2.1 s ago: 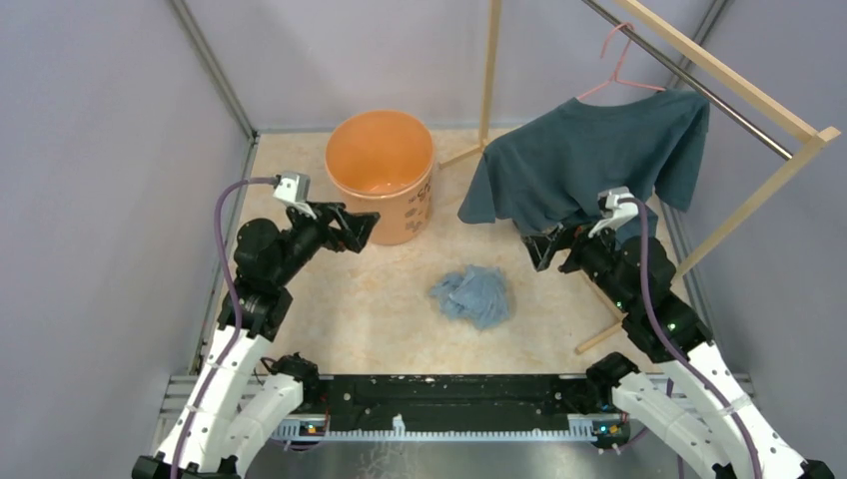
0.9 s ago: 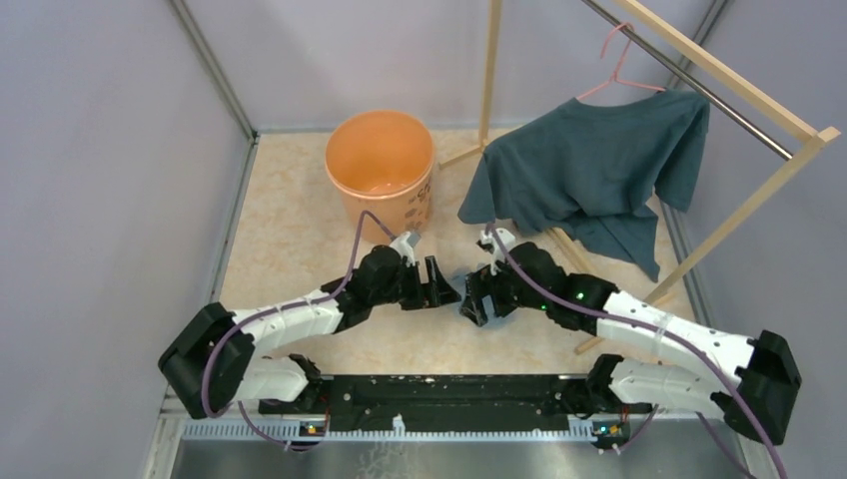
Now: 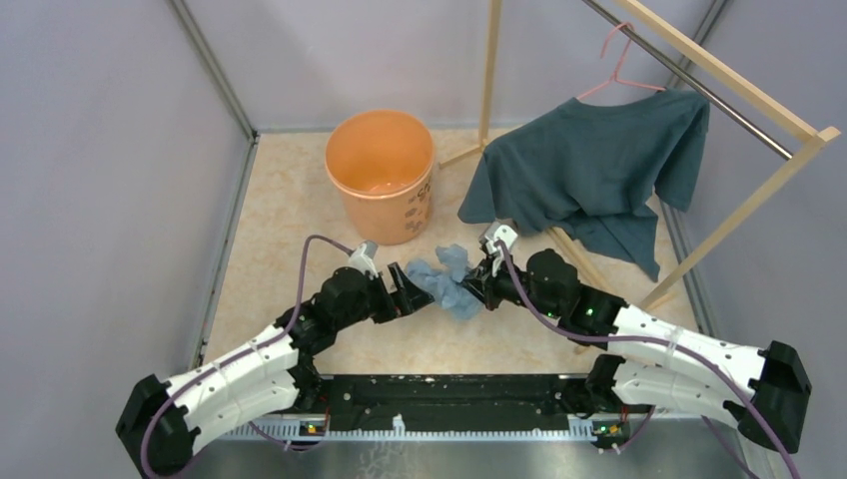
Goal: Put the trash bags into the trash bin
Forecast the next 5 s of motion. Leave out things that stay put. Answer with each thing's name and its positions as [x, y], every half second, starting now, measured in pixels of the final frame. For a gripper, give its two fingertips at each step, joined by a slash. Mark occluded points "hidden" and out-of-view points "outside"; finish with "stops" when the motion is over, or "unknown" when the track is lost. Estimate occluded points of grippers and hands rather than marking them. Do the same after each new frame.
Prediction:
blue plastic trash bag: [446, 282] [425, 273] [398, 259] [398, 260] [405, 266] [411, 272] [423, 277] [433, 285] [438, 296] stops
robot's left gripper: [407, 305]/[431, 297] [401, 280]/[401, 280] [357, 242]/[357, 242] [378, 253]/[378, 253] [374, 268]/[374, 268] [386, 246]/[386, 246] [467, 266]/[470, 268] [454, 294]/[488, 317] [414, 290]/[451, 303] [409, 293]/[436, 298] [416, 295]/[431, 300]
robot's right gripper: [457, 278]/[457, 278] [479, 271]/[484, 267] [465, 277]/[487, 263] [425, 277]/[444, 269] [457, 259]/[457, 259] [463, 276]/[481, 269] [508, 248]/[538, 241] [515, 263]/[544, 261] [459, 327]/[483, 310] [463, 323]/[477, 315] [461, 328]/[479, 318]

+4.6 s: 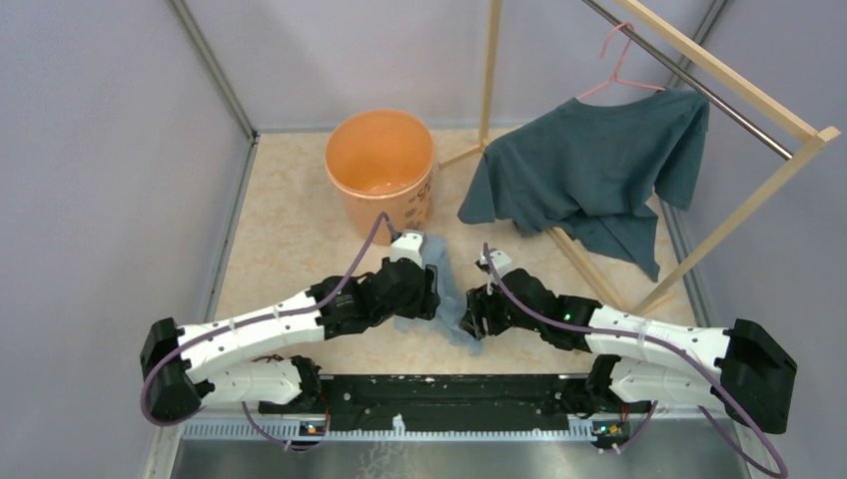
blue plastic trash bag: [438, 296] [439, 296] [438, 294] [431, 298] [425, 304] [425, 304] [426, 305] [435, 308] [477, 256] [486, 237] [474, 216]
robot's left gripper: [412, 294]/[437, 299] [418, 295]/[425, 297] [403, 282]/[403, 282] [391, 295]/[391, 295] [399, 300]/[399, 300] [402, 300]/[402, 300] [404, 303]/[404, 303] [411, 311]/[411, 311] [489, 260]/[489, 260] [432, 341]/[432, 341] [427, 210]/[427, 210]
robot's right gripper: [460, 323]/[477, 314] [461, 328]/[479, 319] [483, 293]/[485, 292] [478, 294]/[492, 289] [466, 327]/[485, 314] [463, 333]/[477, 320] [458, 324]/[469, 315] [463, 318]/[464, 318] [504, 258]/[504, 258] [504, 319]/[504, 319] [544, 200]/[544, 200]

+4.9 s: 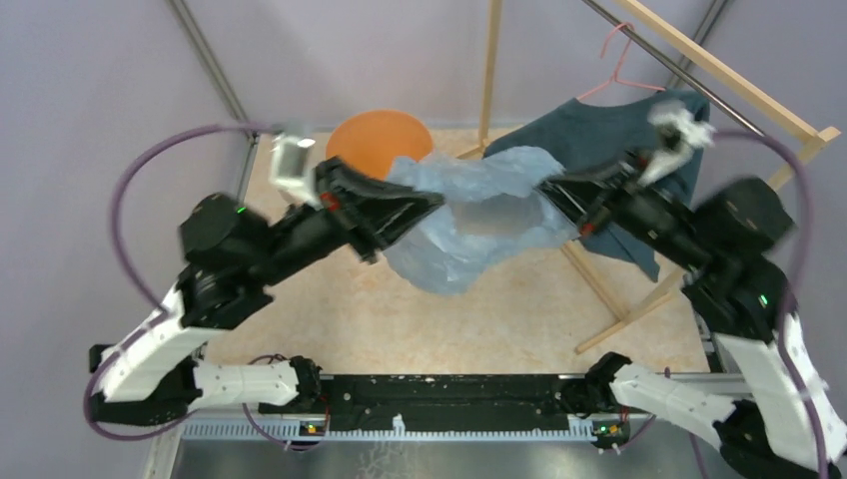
blue plastic trash bag: [475, 217] [470, 211] [465, 204] [451, 230] [459, 240] [475, 227] [471, 232] [465, 265] [460, 263] [452, 289] [457, 299]
robot's left gripper: [450, 196]/[450, 196] [414, 328]/[414, 328] [409, 243]/[409, 243] [405, 260]/[405, 260] [417, 321]/[417, 321] [425, 175]/[425, 175] [397, 340]/[397, 340] [424, 227]/[424, 227] [398, 287]/[398, 287] [471, 270]/[471, 270] [487, 265]/[487, 265]
robot's right gripper: [527, 177]/[527, 177] [506, 306]/[506, 306] [552, 224]/[552, 224] [496, 216]/[496, 216] [503, 286]/[503, 286] [547, 166]/[547, 166] [508, 318]/[508, 318] [544, 206]/[544, 206] [505, 258]/[505, 258] [479, 268]/[479, 268] [473, 271]/[482, 263]

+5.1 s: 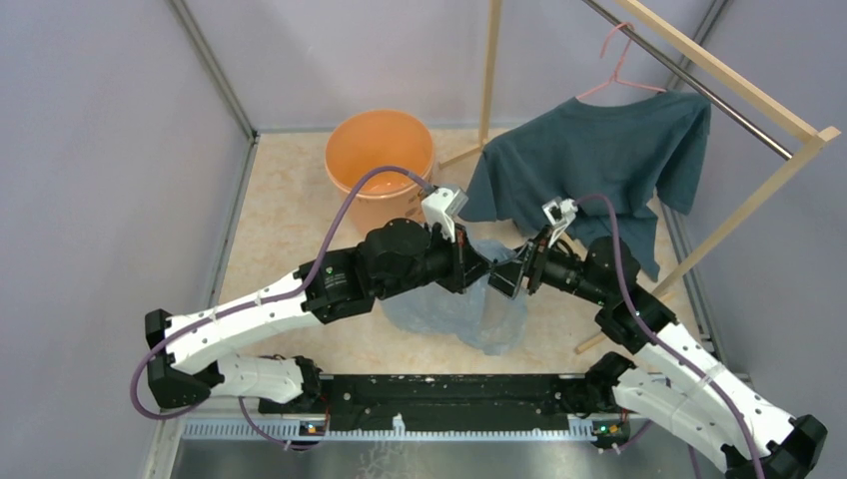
blue plastic trash bag: [459, 299] [470, 299] [467, 295] [474, 281] [502, 278] [528, 268] [548, 254] [567, 240] [534, 202] [498, 162] [451, 161]
orange trash bin: [381, 175] [381, 175] [381, 175] [381, 175] [381, 175] [392, 192] [411, 222] [430, 251] stops
robot's left gripper: [491, 262]/[491, 262] [491, 255]/[491, 255] [511, 247]/[511, 247] [456, 228]/[491, 235] [387, 156]/[422, 160] [418, 188]/[421, 189] [421, 228]/[421, 228] [457, 258]/[473, 270] [427, 237]/[456, 265] [353, 250]/[377, 280] [331, 236]/[358, 262]
robot's right gripper: [475, 273]/[489, 261] [484, 281]/[500, 259] [473, 276]/[491, 261] [508, 261]/[508, 261] [533, 266]/[533, 266] [571, 249]/[571, 249] [593, 238]/[593, 238] [587, 224]/[587, 224] [556, 171]/[556, 171] [465, 121]/[465, 121] [473, 116]/[473, 116]

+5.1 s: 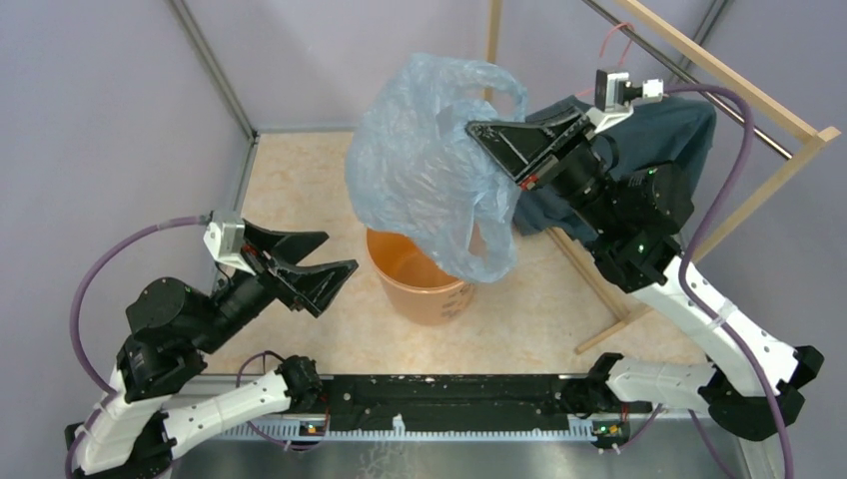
blue plastic trash bag: [435, 164] [431, 204] [442, 223] [441, 238] [440, 243] [441, 246] [441, 250] [441, 251] [441, 251] [444, 248] [446, 243]
robot's left gripper: [328, 234]/[356, 259] [324, 217]/[359, 227] [391, 200]/[434, 209] [416, 255]/[453, 266] [388, 224]/[426, 237] [398, 141]/[435, 142] [415, 209]/[424, 210] [424, 233]/[439, 234] [386, 210]/[416, 226] [411, 272]/[420, 300] [452, 281]/[472, 302]
robot's right gripper: [468, 122]/[468, 122] [487, 177]/[487, 177] [492, 201]/[492, 201] [457, 200]/[457, 200] [473, 221]/[473, 221] [469, 224]/[469, 224] [462, 221]/[462, 221] [455, 210]/[455, 210] [457, 210]/[457, 210] [449, 208]/[449, 208] [446, 207]/[446, 207]

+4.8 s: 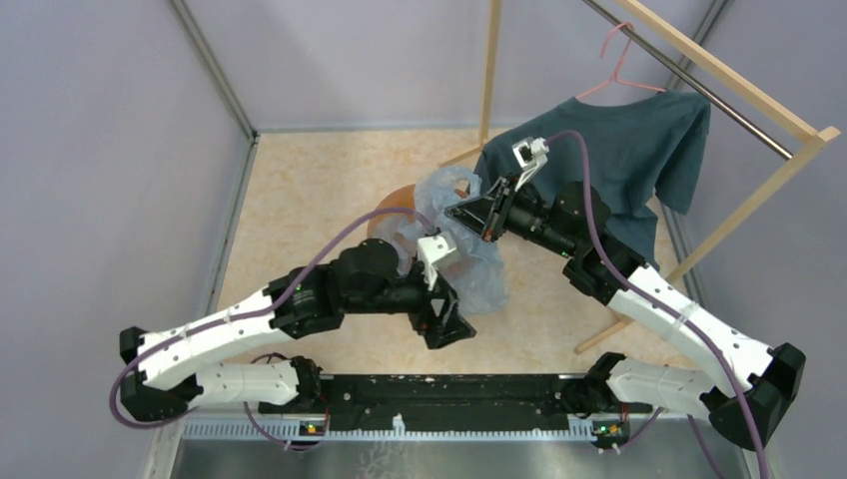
blue plastic trash bag: [447, 246] [445, 238] [441, 239] [429, 261] [435, 267] [449, 258] [454, 259] [450, 262] stops
orange trash bin: [425, 253] [427, 253] [429, 253] [422, 271] [427, 271] [448, 267] stops
robot's left gripper: [455, 294]/[474, 328] [435, 261]/[441, 265] [412, 224]/[412, 224] [402, 254]/[429, 269] [374, 255]/[407, 262] [376, 255]/[407, 259] [400, 233]/[433, 237] [414, 236]/[427, 237] [407, 241]/[407, 241] [400, 242]/[400, 242] [400, 245]/[400, 245]
robot's right gripper: [446, 208]/[446, 208] [446, 206]/[446, 206] [435, 209]/[435, 209] [422, 247]/[422, 247] [429, 251]/[429, 251] [424, 234]/[424, 234] [430, 240]/[432, 239] [430, 248]/[433, 246] [444, 258]/[470, 238] [470, 237]/[497, 220] [455, 244]/[472, 228]

